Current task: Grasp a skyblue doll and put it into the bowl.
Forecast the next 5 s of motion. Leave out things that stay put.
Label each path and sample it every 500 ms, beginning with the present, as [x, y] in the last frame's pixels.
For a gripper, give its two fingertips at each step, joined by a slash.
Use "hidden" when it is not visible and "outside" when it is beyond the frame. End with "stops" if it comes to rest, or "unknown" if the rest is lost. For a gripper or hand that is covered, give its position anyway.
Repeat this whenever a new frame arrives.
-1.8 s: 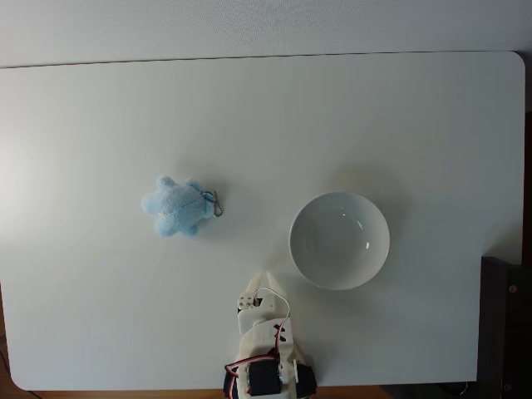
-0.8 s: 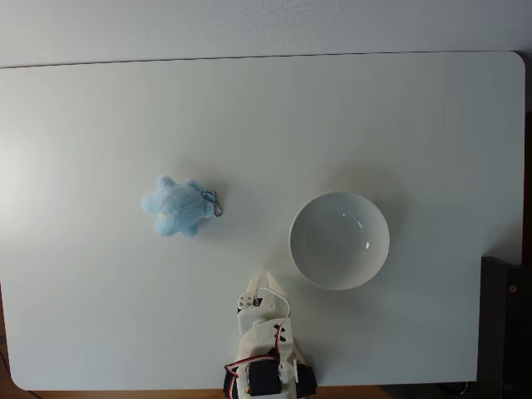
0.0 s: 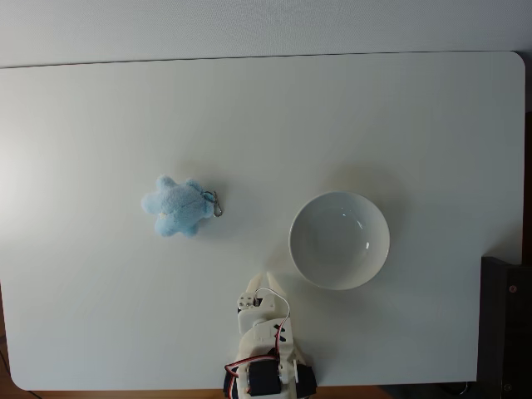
white robot gripper: [261, 273]/[269, 272] [261, 273]/[269, 272] [261, 273]/[269, 272] [260, 271]/[267, 269] [250, 255]/[258, 253] [228, 218]/[236, 215] [206, 182]/[213, 178] [170, 169]/[180, 163] [119, 181]/[147, 163] [69, 220]/[150, 168] [91, 227]/[171, 187]

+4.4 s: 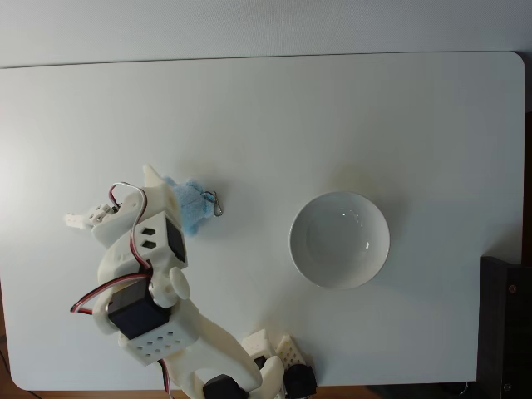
sky-blue plush doll: [178, 206] [178, 206] [178, 206] [178, 206] [179, 206] [180, 207] [181, 206] [186, 208] [187, 212] [185, 214] [166, 214]
white robot gripper: [65, 219]/[145, 165] [87, 226]/[167, 183] [108, 232]/[188, 201] [114, 234]/[195, 207] [113, 228]/[197, 205] [115, 219]/[201, 204] [122, 214]/[202, 202] [163, 214]/[202, 202] [180, 212]/[197, 205] [179, 214]/[195, 207] [158, 207]/[174, 200]

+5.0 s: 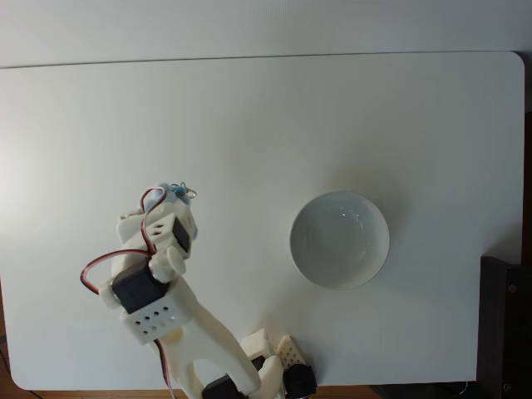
sky-blue plush doll: [166, 214] [229, 222] [292, 230] [343, 238] [352, 245] [355, 246] [355, 242] stops
white robot gripper: [158, 207]/[174, 200] [224, 210]/[238, 209] [289, 212]/[303, 218] [343, 216]/[356, 226] [351, 221]/[363, 233] [354, 221]/[367, 234] [328, 200]/[367, 234] [307, 185]/[368, 229] [287, 170]/[352, 201] [258, 163]/[302, 174] [233, 204]/[247, 202]

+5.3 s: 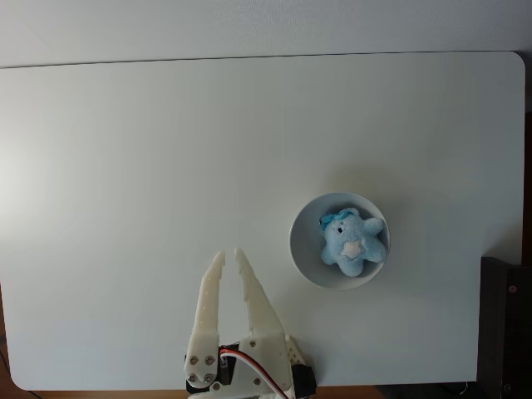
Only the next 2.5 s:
white robot gripper: [222, 251]/[237, 248] [250, 303]/[261, 300] [258, 303]/[267, 301] [260, 290]/[268, 289] [261, 283]/[268, 282] [260, 283]/[267, 282]

